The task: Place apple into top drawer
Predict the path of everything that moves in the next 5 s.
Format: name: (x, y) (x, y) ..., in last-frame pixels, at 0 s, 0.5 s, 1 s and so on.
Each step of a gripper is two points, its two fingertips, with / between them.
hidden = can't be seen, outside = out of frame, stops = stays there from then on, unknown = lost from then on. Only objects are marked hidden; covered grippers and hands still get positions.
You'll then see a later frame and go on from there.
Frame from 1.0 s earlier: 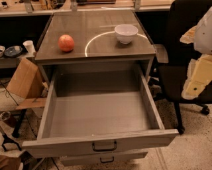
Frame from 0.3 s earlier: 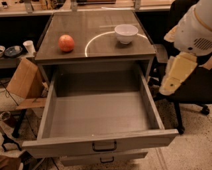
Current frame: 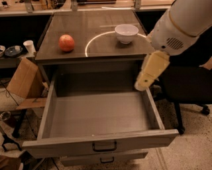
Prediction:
robot gripper with yellow fingers: (139, 87)/(147, 38) (122, 82)/(136, 36) (117, 79)/(134, 36) (85, 63)/(108, 29) (65, 49)/(91, 23) (51, 38)/(78, 17) (36, 27)/(66, 11) (28, 31)/(61, 17) (29, 37)/(65, 26) (39, 41)/(73, 32) (46, 43)/(79, 35)

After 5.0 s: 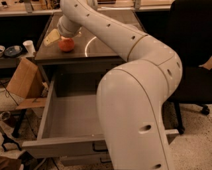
red apple: (66, 43) (67, 43) (71, 44) (77, 46) (83, 58) (90, 79) (88, 97) (88, 103) (88, 110) (87, 110) (87, 114)
robot gripper with yellow fingers: (46, 43)/(79, 35) (56, 44)/(76, 38) (62, 45)/(79, 40) (68, 47)/(83, 42) (75, 60)/(88, 54) (83, 81)/(93, 73) (83, 101)/(91, 92) (84, 107)/(90, 98) (84, 113)/(90, 105) (84, 113)/(90, 103) (85, 114)/(90, 99)

